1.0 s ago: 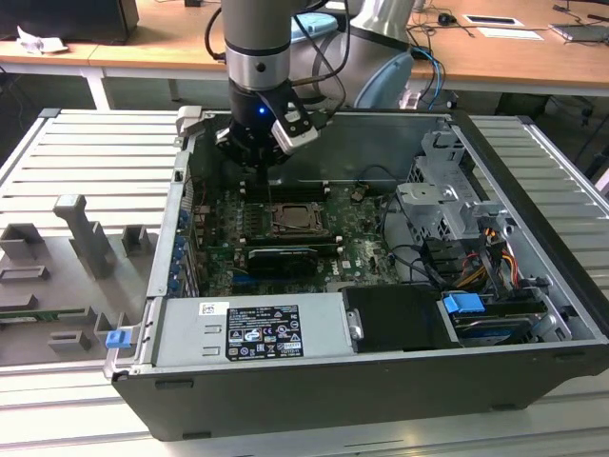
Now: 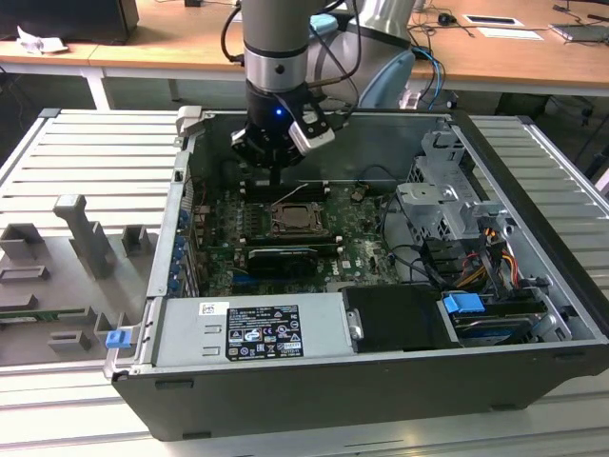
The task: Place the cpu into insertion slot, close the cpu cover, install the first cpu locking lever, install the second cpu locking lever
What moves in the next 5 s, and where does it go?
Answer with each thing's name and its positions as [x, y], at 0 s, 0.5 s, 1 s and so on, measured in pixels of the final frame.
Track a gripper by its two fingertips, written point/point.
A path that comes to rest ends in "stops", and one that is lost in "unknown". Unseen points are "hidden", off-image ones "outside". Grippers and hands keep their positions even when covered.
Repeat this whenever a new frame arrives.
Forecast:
gripper: [275, 188]/[274, 188] [285, 189]/[284, 189] [288, 187]/[287, 187] [290, 191]/[290, 191] [292, 192]/[291, 192] [293, 195]/[292, 195] [296, 197]/[296, 197] [299, 199]/[299, 199] [301, 200]/[301, 201] stops

